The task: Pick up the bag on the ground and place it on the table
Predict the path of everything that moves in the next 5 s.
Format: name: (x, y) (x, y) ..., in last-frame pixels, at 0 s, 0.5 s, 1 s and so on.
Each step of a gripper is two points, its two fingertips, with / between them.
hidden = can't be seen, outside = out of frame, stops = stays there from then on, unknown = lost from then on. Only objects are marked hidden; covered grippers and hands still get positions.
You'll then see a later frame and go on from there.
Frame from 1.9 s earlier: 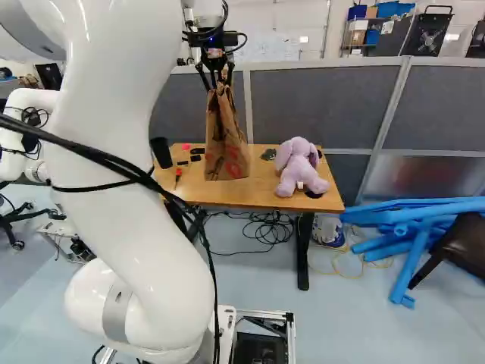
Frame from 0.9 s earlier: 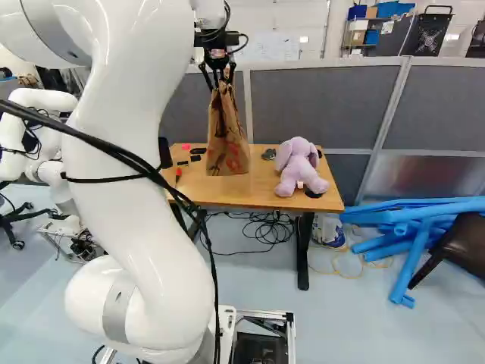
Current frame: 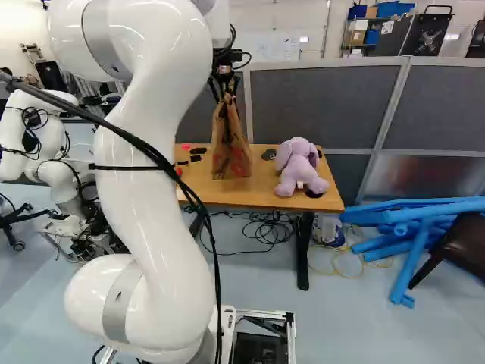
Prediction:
brown paper bag: (230, 140) (232, 147) (234, 152) stops
black gripper with orange fingertips: (227, 116)/(230, 116) (229, 126)/(233, 126) (231, 131)/(234, 131) (231, 136)/(237, 136) (226, 136)/(241, 135) (219, 135)/(248, 133) (217, 134)/(250, 131) (216, 129)/(249, 126) (214, 123)/(248, 120) (211, 116)/(245, 113) (206, 110)/(243, 106)

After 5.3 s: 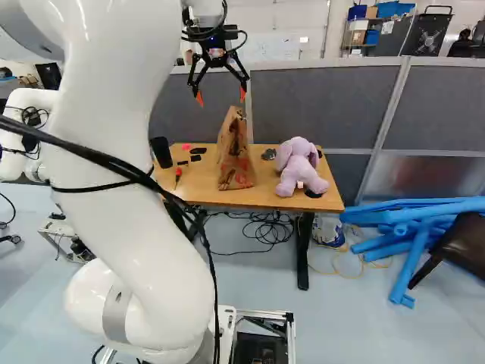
brown paper bag: (236, 152) (236, 149) (242, 140) (243, 137) stops
black gripper with orange fingertips: (202, 107)/(242, 103) (200, 107)/(241, 102) (200, 107)/(241, 102) (200, 107)/(241, 102) (200, 107)/(241, 103) (201, 108)/(242, 104) (203, 112)/(243, 108) (206, 120)/(244, 116) (208, 128)/(245, 123) (210, 137)/(246, 132) (208, 147)/(243, 143)

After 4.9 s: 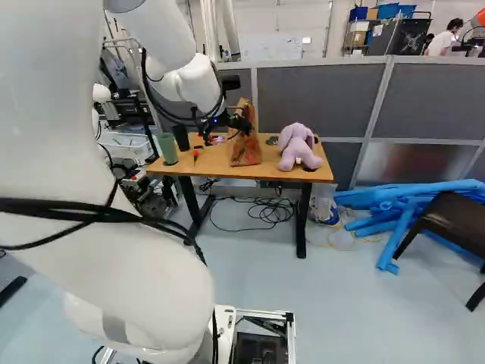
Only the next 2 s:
black gripper with orange fingertips: (210, 145)/(244, 140) (202, 157)/(238, 152) (195, 168)/(232, 163) (188, 179)/(226, 174) (182, 190)/(221, 184)

